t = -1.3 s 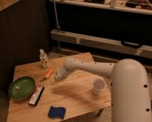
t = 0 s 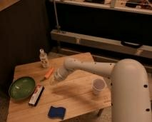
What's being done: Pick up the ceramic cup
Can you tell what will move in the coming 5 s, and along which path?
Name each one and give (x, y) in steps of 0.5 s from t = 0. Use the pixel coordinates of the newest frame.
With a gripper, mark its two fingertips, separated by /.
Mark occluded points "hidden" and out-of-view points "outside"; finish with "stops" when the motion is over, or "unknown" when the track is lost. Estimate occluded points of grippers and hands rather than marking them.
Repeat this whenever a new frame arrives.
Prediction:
robot's right gripper: (50, 83)/(52, 83) (50, 83)/(52, 83) (50, 82)/(53, 82) (60, 74)/(62, 74) (76, 66)/(83, 66) (83, 65)/(99, 68) (87, 67)/(104, 71) (87, 67)/(104, 71) (99, 65)/(116, 70) (111, 68)/(127, 76) (110, 73)/(125, 81)

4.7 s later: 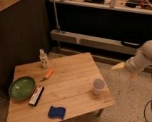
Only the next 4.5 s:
translucent grey cup: (99, 86) (99, 86) (99, 86) (99, 86) (99, 87) (99, 88) (99, 88) (99, 88) (97, 86) (99, 74)
robot's right gripper: (112, 69)/(128, 77) (108, 75)/(123, 82) (101, 80)/(117, 85) (98, 84)/(114, 88) (95, 85)/(111, 89) (95, 85)/(110, 89) (95, 85)/(110, 90) (96, 87)/(105, 90) (99, 86)/(100, 87) (103, 76)/(104, 77)

